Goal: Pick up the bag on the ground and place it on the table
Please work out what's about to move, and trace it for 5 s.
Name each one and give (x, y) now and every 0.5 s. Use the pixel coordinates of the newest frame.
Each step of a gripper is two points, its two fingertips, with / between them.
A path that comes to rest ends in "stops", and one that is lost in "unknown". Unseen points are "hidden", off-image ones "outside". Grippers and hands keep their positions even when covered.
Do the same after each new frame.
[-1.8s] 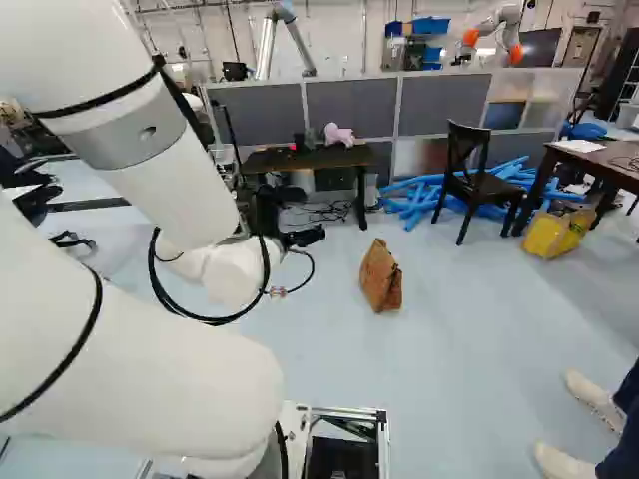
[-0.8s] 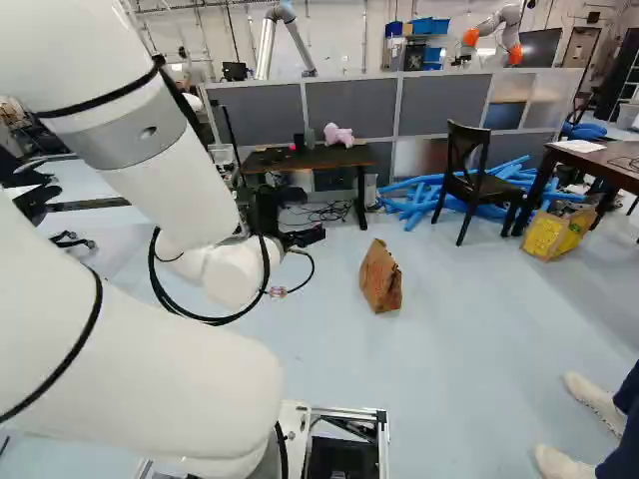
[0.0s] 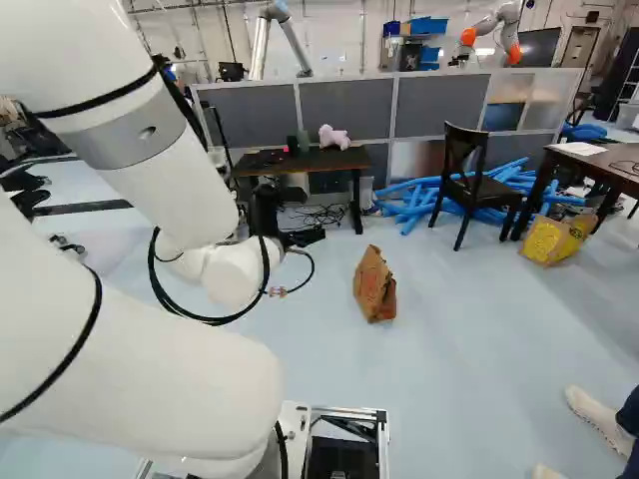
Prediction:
brown paper bag: (374, 285) (352, 289) (332, 298) (327, 312) (323, 326) (319, 340) (316, 351) stops
black two-finger gripper: (258, 226)/(323, 233) (258, 226)/(323, 233) (258, 226)/(323, 233) (258, 226)/(323, 233) (258, 226)/(323, 233) (258, 226)/(323, 233) (259, 224)/(323, 231) (264, 224)/(325, 230) (270, 226)/(326, 232) (269, 239)/(324, 245) (269, 252)/(322, 258)

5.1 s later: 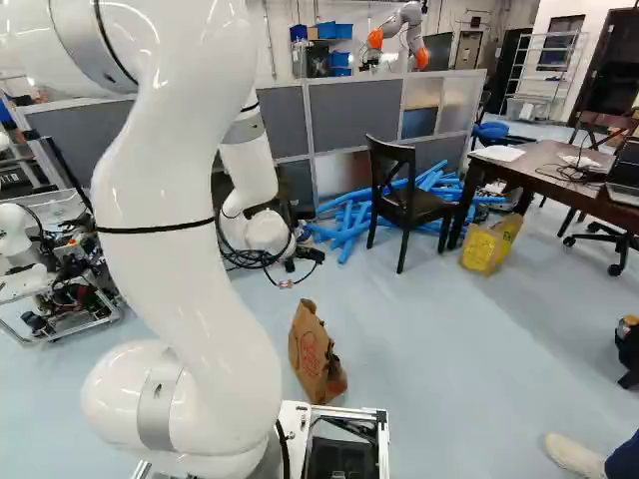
black two-finger gripper: (269, 254)/(321, 260) (271, 274)/(321, 277) (278, 292)/(324, 292) (286, 301)/(330, 299) (293, 305)/(336, 303) (294, 311)/(337, 306) (296, 317)/(337, 311) (297, 324)/(336, 316) (299, 331)/(336, 320) (303, 335)/(332, 325) (310, 338)/(327, 330)

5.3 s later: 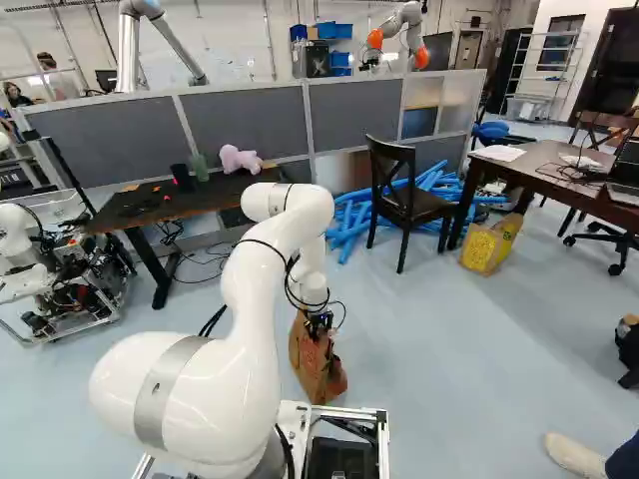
brown paper bag: (316, 354) (318, 357) (323, 355) (323, 358) (319, 363) (315, 368) (312, 372) (308, 369) stops
black two-finger gripper: (313, 339)/(324, 333) (316, 339)/(321, 336) (316, 335)/(321, 333) (310, 335)/(316, 333) (305, 338)/(310, 336) (299, 340)/(304, 338) (293, 342)/(299, 340) (292, 337)/(298, 335) (289, 333)/(296, 331) (288, 329)/(295, 327) (290, 324)/(297, 322)

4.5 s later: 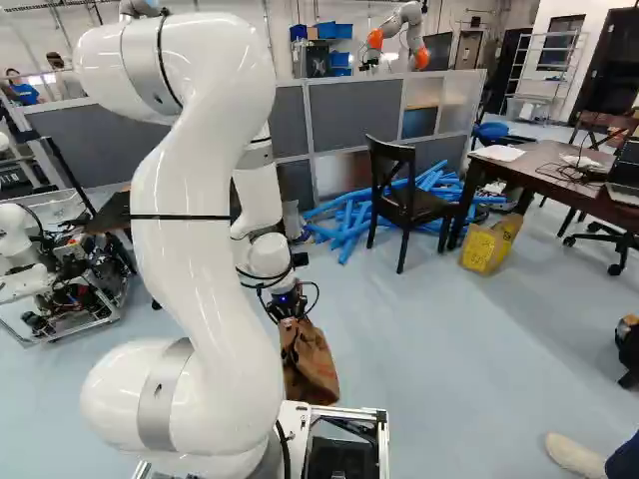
brown paper bag: (307, 366) (308, 365) (310, 363) (315, 356) (316, 350) (316, 344) (315, 332) (312, 316) (308, 301) (302, 287) (296, 280)
black two-finger gripper: (288, 329)/(295, 327) (290, 324)/(297, 322) (293, 319)/(300, 317) (297, 312)/(304, 310) (298, 303)/(306, 300) (299, 294)/(307, 290) (297, 281)/(306, 277) (293, 264)/(302, 260) (288, 248)/(297, 244) (279, 230)/(289, 226) (272, 218)/(281, 214)

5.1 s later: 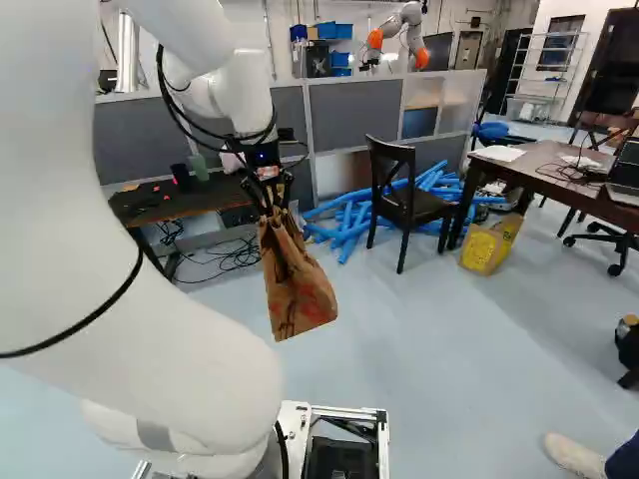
brown paper bag: (295, 278) (291, 271) (287, 261) (284, 252) stops
black two-finger gripper: (271, 216)/(280, 212) (266, 205)/(275, 202) (261, 188)/(270, 185) (257, 173)/(266, 170) (255, 167)/(264, 164) stops

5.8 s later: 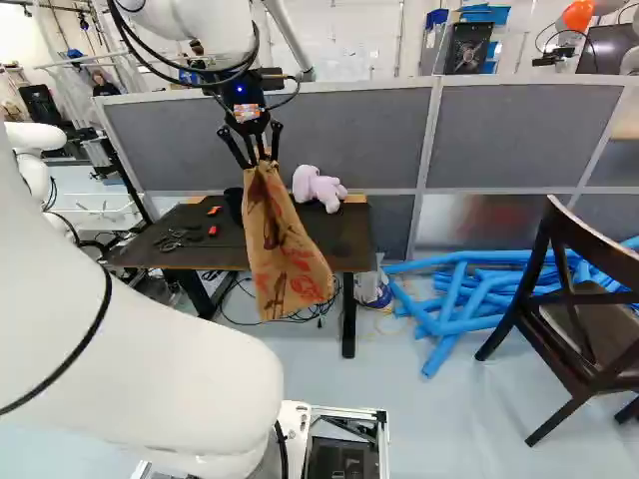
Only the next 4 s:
brown paper bag: (283, 247) (284, 244) (289, 234) (294, 221) (299, 211) (301, 206) (299, 208) (297, 213) (297, 218)
black two-finger gripper: (255, 167)/(264, 164) (256, 164)/(265, 161) (262, 157)/(270, 155) (270, 149)/(278, 148) (274, 144)/(282, 142) (277, 145)/(284, 143) (278, 153)/(285, 150) (277, 163)/(284, 160) (277, 173)/(285, 169)

